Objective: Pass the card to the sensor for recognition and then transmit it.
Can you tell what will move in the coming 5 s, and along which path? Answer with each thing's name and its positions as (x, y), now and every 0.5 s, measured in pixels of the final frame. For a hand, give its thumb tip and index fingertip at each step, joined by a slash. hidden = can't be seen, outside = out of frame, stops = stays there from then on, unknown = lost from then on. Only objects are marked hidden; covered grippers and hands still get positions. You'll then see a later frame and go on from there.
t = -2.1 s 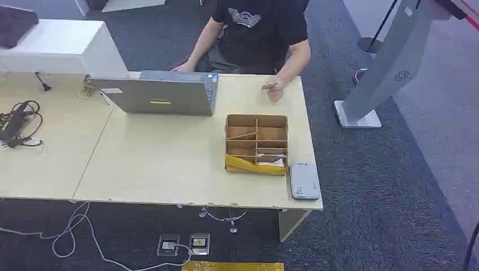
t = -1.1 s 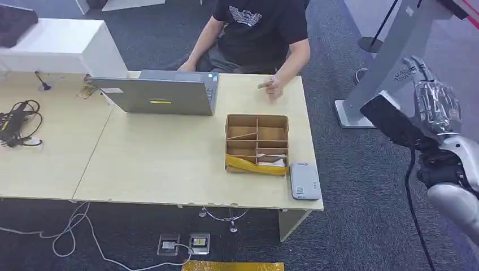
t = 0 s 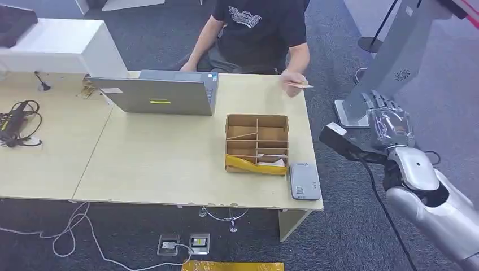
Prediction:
gold card: (300, 85) (316, 106) (314, 124) (308, 112) (308, 111) (311, 113) (330, 130) (347, 151) (339, 167) (325, 169) (314, 172)
robot hand: (352, 138)/(363, 93) (329, 134)/(337, 87) (311, 126)/(316, 83) (312, 113)/(314, 102) (311, 112)/(314, 103) (314, 115)/(317, 105) (335, 133)/(338, 123) (354, 154)/(356, 144) (345, 170)/(348, 161) (331, 172)/(333, 163) (318, 175)/(319, 167)
human hand on the right: (294, 82)/(305, 85) (316, 103)/(324, 104) (315, 118)/(323, 119) (305, 115)/(314, 109) (262, 72)/(260, 78) (249, 78)/(248, 84) (245, 79)/(244, 85) (244, 79)/(243, 85) stops

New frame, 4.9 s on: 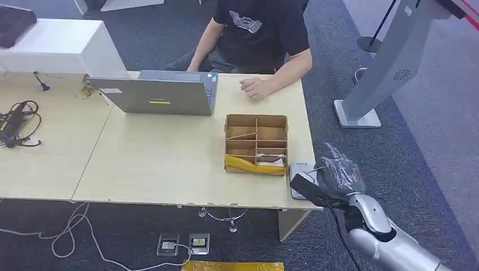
gold card: (316, 170) (311, 178) (310, 186) (310, 186) (316, 174) (325, 158) (313, 119) (294, 100) (281, 97) (261, 85) (252, 83)
robot hand: (320, 173)/(323, 165) (314, 181)/(310, 174) (312, 189)/(308, 181) (312, 189)/(307, 182) (318, 177)/(311, 170) (325, 161)/(317, 154) (321, 122)/(314, 116) (302, 103)/(295, 98) (299, 111)/(294, 99) (304, 121)/(305, 95) (307, 137)/(314, 97)
human hand on the right: (241, 80)/(241, 87) (241, 80)/(241, 87) (241, 80)/(241, 87) (241, 80)/(241, 87) (241, 80)/(242, 87) (244, 79)/(245, 86) (255, 70)/(254, 85) (270, 68)/(265, 94) (268, 82)/(263, 105) (260, 76)/(259, 87) (255, 77)/(257, 81)

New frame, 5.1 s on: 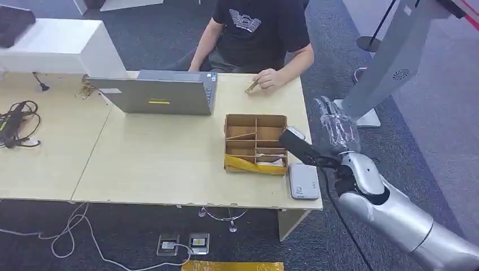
robot hand: (306, 142)/(315, 99) (293, 162)/(299, 117) (284, 169)/(290, 125) (275, 171)/(281, 133) (272, 168)/(281, 133) (274, 162)/(284, 131) (267, 162)/(277, 131) (262, 163)/(271, 131) (257, 165)/(265, 131) (260, 165)/(269, 131) (263, 165)/(271, 131)
human hand on the left: (198, 76)/(188, 77) (199, 76)/(188, 77) (199, 76)/(189, 77) (199, 76)/(189, 77) (199, 75)/(187, 76) (198, 73)/(183, 72) (203, 71)/(193, 72) (202, 64)/(191, 68) (200, 69)/(189, 79) stops
human hand on the right: (254, 79)/(257, 83) (252, 86)/(254, 92) (247, 88)/(249, 94) (246, 87)/(247, 94) (249, 79)/(248, 89) (249, 80)/(247, 90) (238, 16)/(235, 16) (236, 3)/(233, 0) stops

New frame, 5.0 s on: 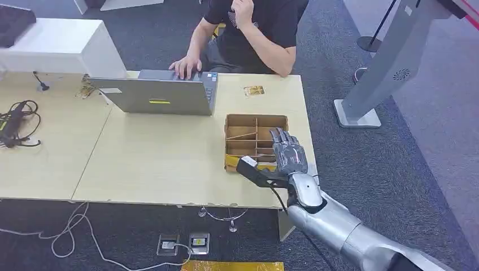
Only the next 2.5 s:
white paper slip: (271, 156) (270, 156) (269, 157) (274, 142) (290, 106) (288, 104)
robot hand: (263, 165)/(271, 131) (266, 163)/(268, 140) (268, 161)/(266, 149) (278, 143)/(273, 137) (299, 101)/(295, 94) (300, 102)/(297, 92)
human hand on the left: (199, 70)/(189, 78) (196, 71)/(186, 76) (194, 72)/(183, 74) (189, 72)/(178, 72) (179, 68)/(171, 71) (179, 68)/(171, 71)
human hand on the right: (235, 4)/(233, 1) (237, 4)/(235, 0) (238, 3)/(237, 0) (247, 13)/(245, 14) (265, 40)/(262, 49) (277, 84)/(281, 94)

